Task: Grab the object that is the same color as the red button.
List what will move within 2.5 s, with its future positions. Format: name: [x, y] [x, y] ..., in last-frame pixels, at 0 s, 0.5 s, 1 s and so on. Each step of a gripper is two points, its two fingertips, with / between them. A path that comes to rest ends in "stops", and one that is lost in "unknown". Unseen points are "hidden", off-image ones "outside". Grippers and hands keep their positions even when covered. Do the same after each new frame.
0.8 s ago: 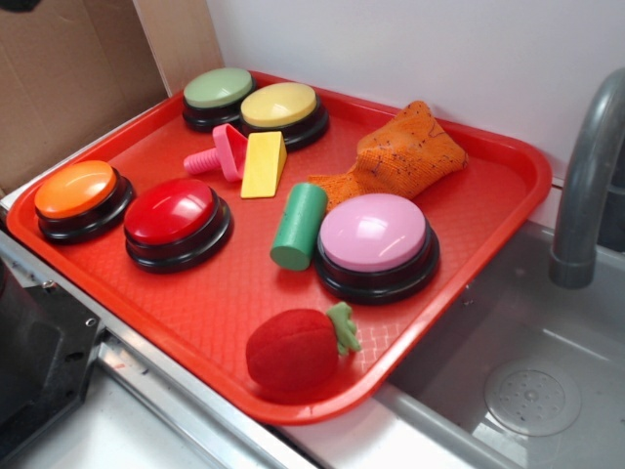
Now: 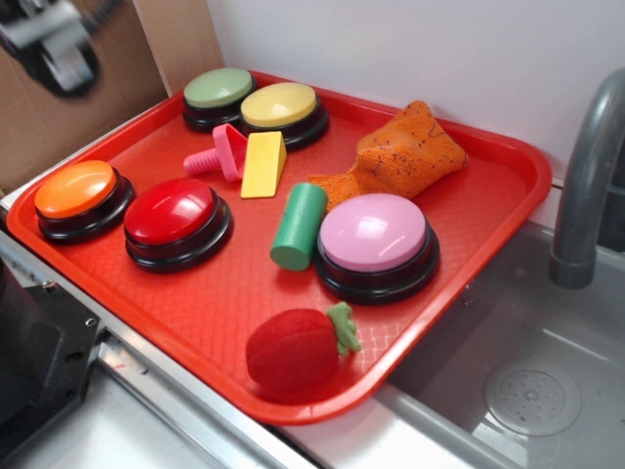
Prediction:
red plush strawberry: [299, 348] [299, 348] [298, 348] [286, 335] [234, 260] [153, 123]
robot's right gripper: [48, 57]/[81, 80] [206, 227]/[232, 277] [268, 325]/[300, 384] [278, 361]/[308, 400] [223, 264]/[251, 289] [121, 110]/[151, 122]

